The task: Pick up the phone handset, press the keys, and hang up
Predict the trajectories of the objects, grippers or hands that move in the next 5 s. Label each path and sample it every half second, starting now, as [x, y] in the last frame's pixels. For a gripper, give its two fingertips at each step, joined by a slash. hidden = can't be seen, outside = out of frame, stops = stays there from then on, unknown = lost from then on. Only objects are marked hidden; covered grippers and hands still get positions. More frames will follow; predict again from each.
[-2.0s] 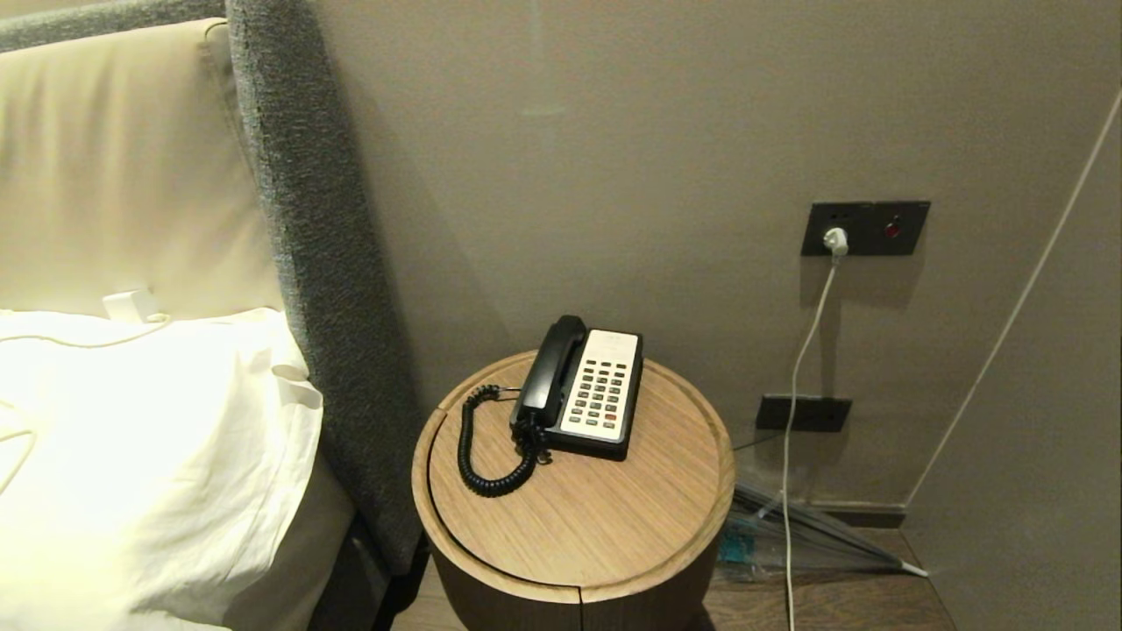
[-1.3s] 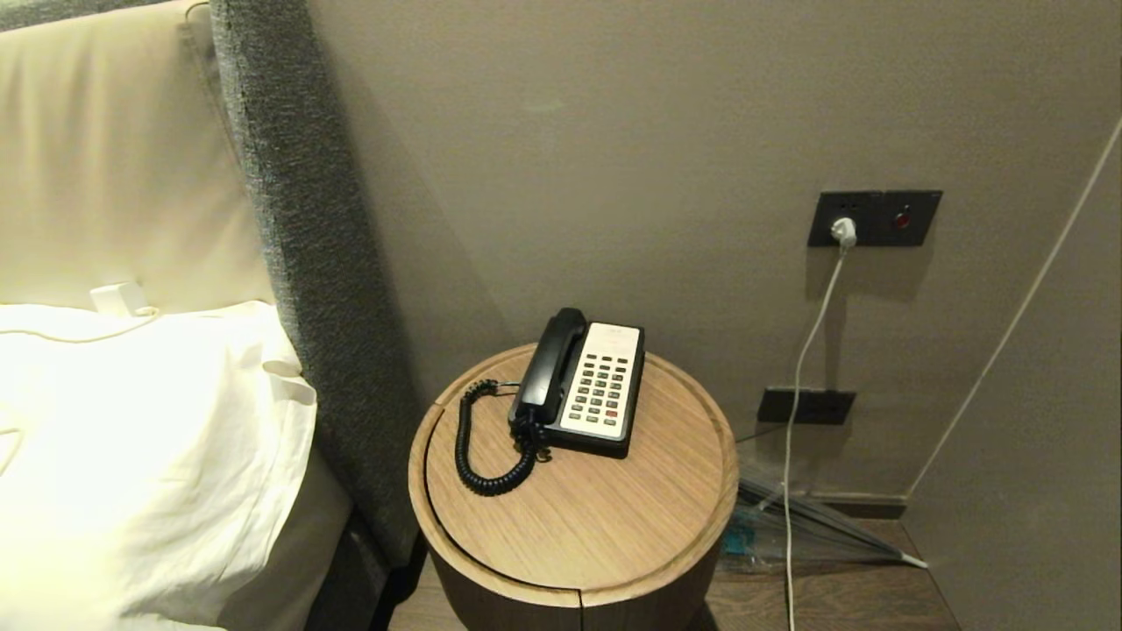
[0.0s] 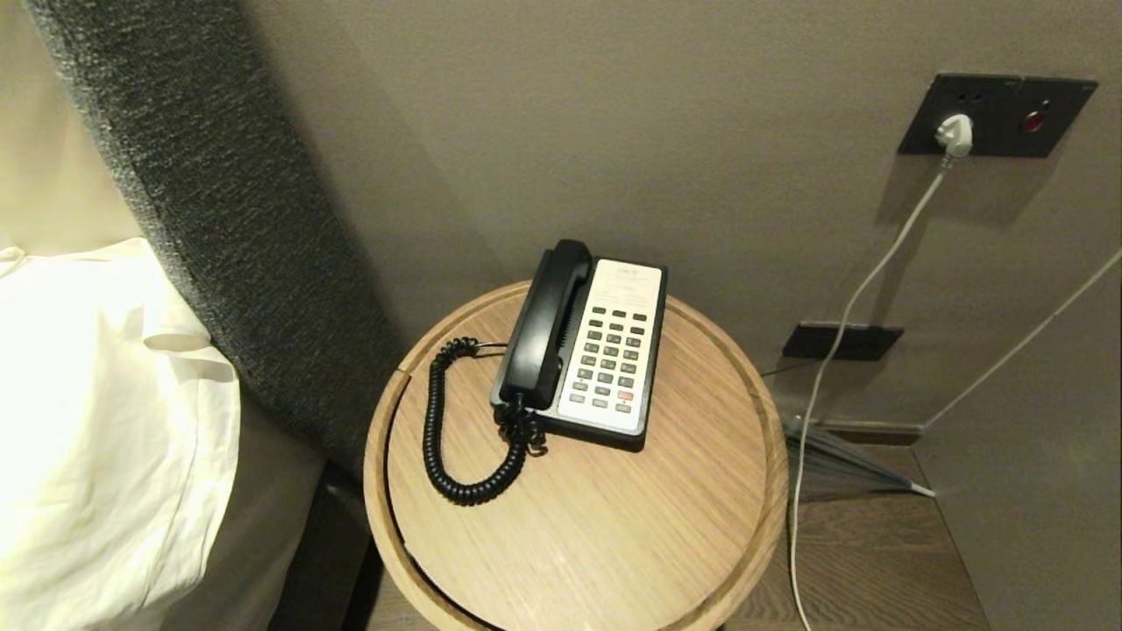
black phone handset: [545, 323] [543, 310] [542, 305] [542, 305] [542, 305] [542, 305] [542, 305] [542, 305] [538, 306] [535, 307] [451, 278]
robot's left gripper: outside outside outside outside [132, 307]/[136, 307] [427, 304]/[436, 307] [451, 264]/[520, 285] [483, 288]/[573, 325] [489, 298]/[578, 335] [515, 310]/[554, 326] [483, 278]/[526, 292]

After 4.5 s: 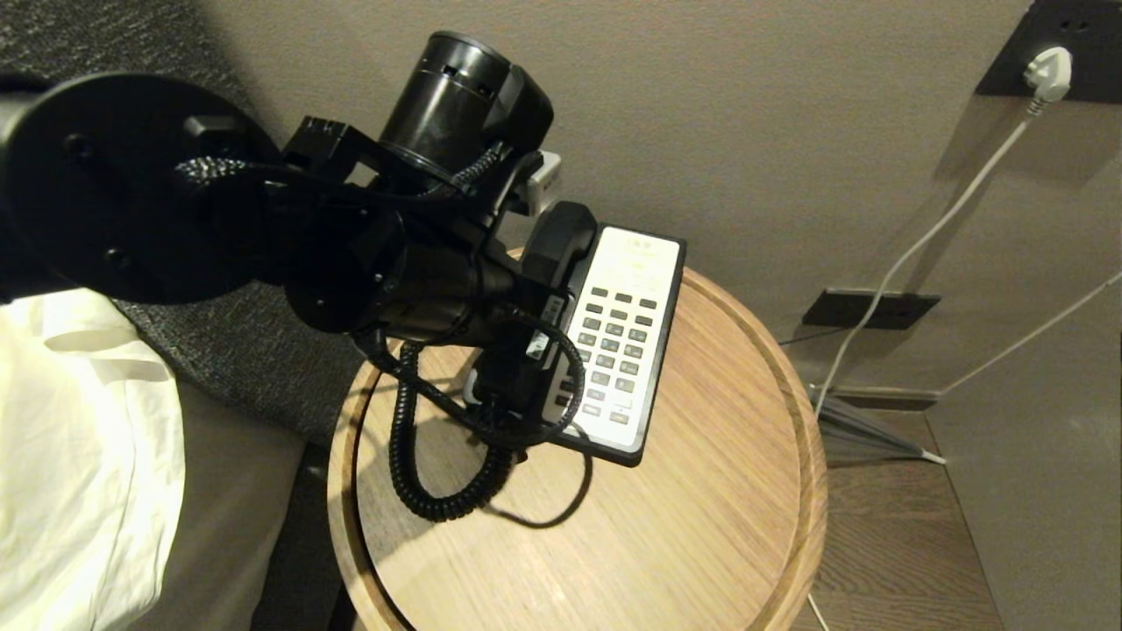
black phone handset: [535, 307] [445, 276] [356, 245] [96, 165] [3, 35] hidden hidden hidden hidden [7, 84] hidden
robot's left gripper: [515, 310]/[554, 325] [477, 274]/[521, 287] [335, 232]/[386, 232] [27, 273]/[10, 224] outside stops
robot's right gripper: outside outside outside outside outside outside outside outside [947, 223]/[950, 223] [688, 251]/[690, 251] [646, 290]/[649, 289]

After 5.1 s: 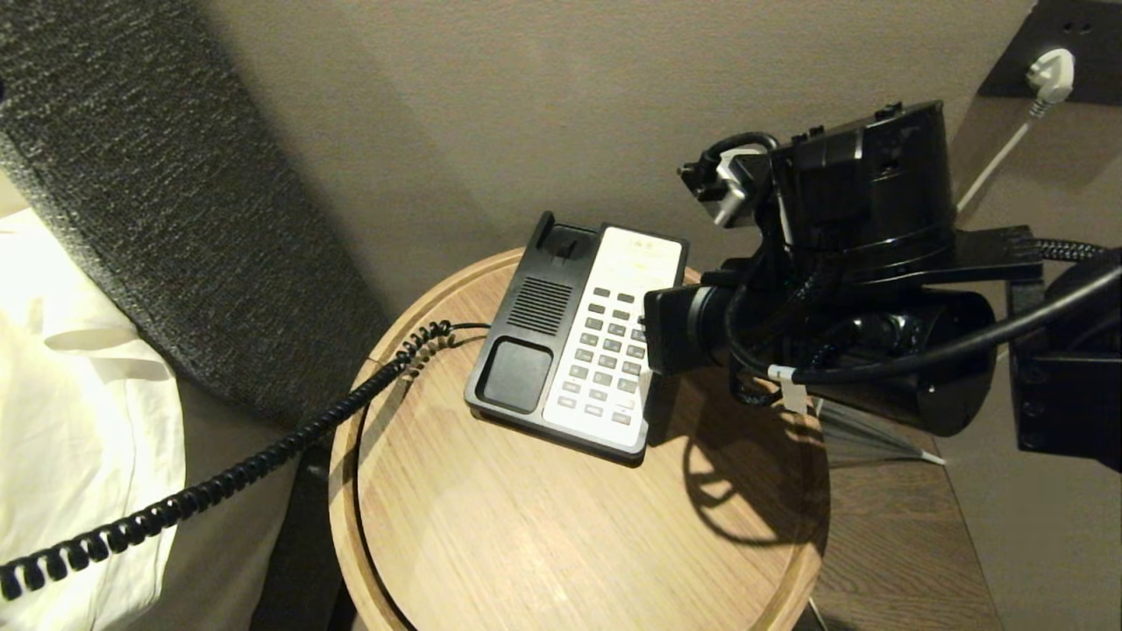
robot's right gripper: [643, 293]/[645, 293] [644, 309]/[646, 309] [642, 310]/[644, 310] [637, 316]/[640, 315] [639, 331]/[641, 330] [641, 347]/[643, 347] [632, 343]/[635, 342] [608, 348]/[611, 347] [591, 360]/[593, 359] [593, 365]/[595, 365] [603, 395]/[605, 394]

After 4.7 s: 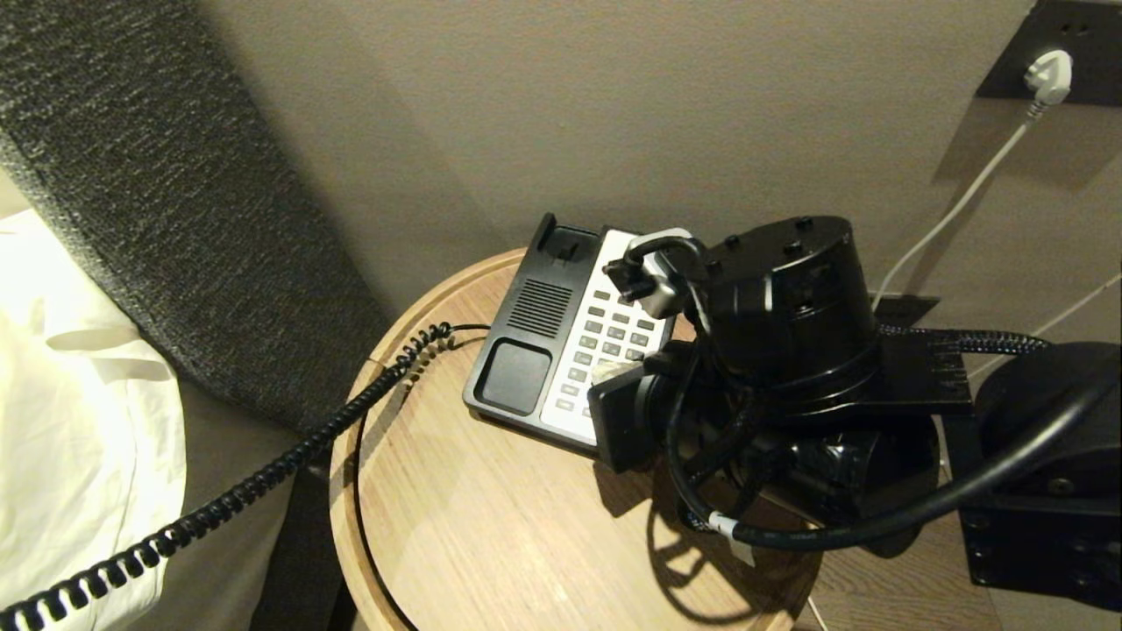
robot's right gripper: [599, 381]/[601, 380] [599, 396]/[601, 395] [603, 384]/[606, 383] [610, 368]/[612, 367] [612, 361]/[615, 360] [628, 368]/[630, 367] [628, 371]/[630, 369] [627, 379]/[630, 378] [630, 383]/[632, 382] [633, 377]/[636, 376] [621, 395]/[623, 394]

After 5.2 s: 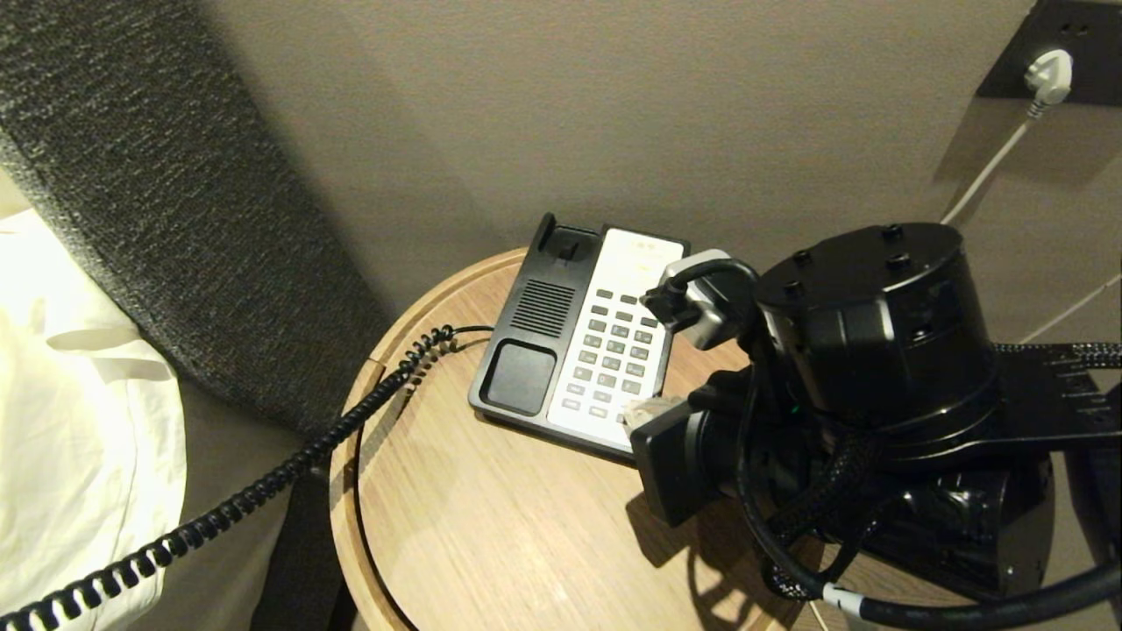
black phone handset: hidden hidden hidden hidden hidden hidden [2, 142] [98, 287] [336, 325] [461, 274] [505, 279]
robot's left gripper: outside outside outside outside outside outside outside [44, 404]/[11, 416] [336, 297]/[376, 299] [444, 255]/[488, 254] [482, 254]/[525, 253]
robot's right gripper: [622, 401]/[625, 399] [621, 407]/[623, 405] [616, 410]/[619, 408] [617, 415]/[620, 414] [621, 407]/[623, 406] [621, 407]/[623, 405] [633, 396]/[635, 395] [707, 330]/[710, 329] [801, 283]/[804, 282] [841, 277]/[843, 277] [864, 278]/[867, 278]

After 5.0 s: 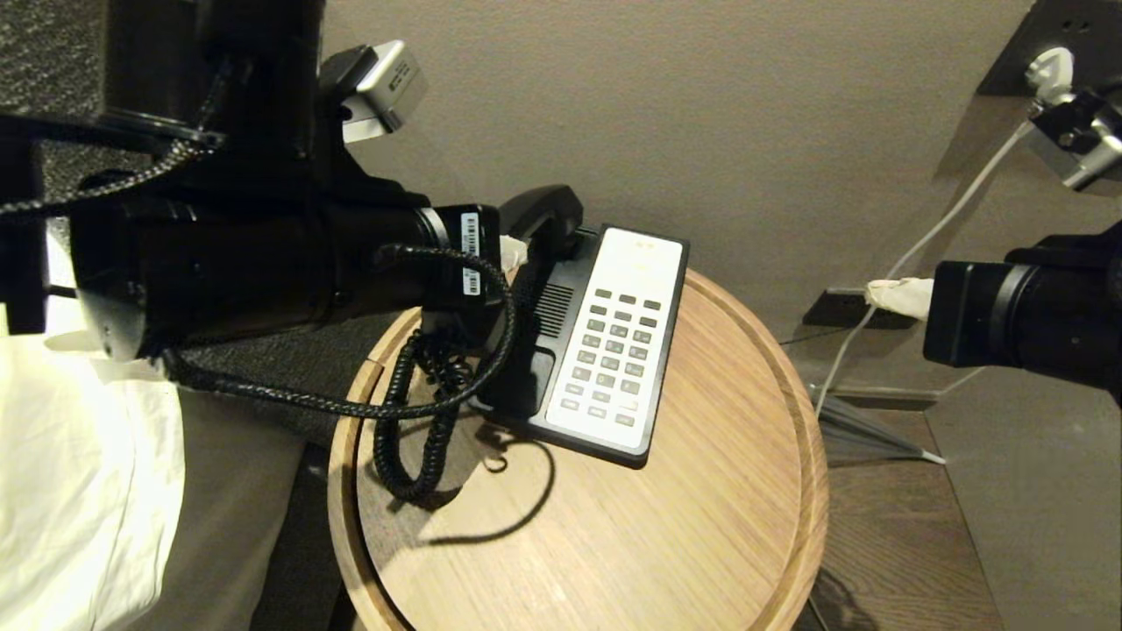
black phone handset: [505, 279] [521, 292] [526, 299] stops
robot's left gripper: [482, 254]/[525, 253] [498, 270]/[540, 271] [502, 294]/[543, 297] [512, 309]/[552, 313] [515, 314]/[555, 319] [511, 320]/[549, 326] [497, 323]/[562, 336] [457, 291]/[550, 302] [351, 296]/[416, 299] [207, 312]/[210, 312] [145, 324]/[147, 324]
robot's right gripper: [864, 278]/[867, 278] [867, 276]/[870, 276] [869, 280]/[871, 280] [869, 283]/[872, 283] [871, 284]/[873, 284] [871, 289]/[873, 289] [871, 289]/[874, 289] [867, 295]/[870, 295] [801, 295]/[803, 295] [649, 348]/[651, 348] [609, 402]/[611, 401]

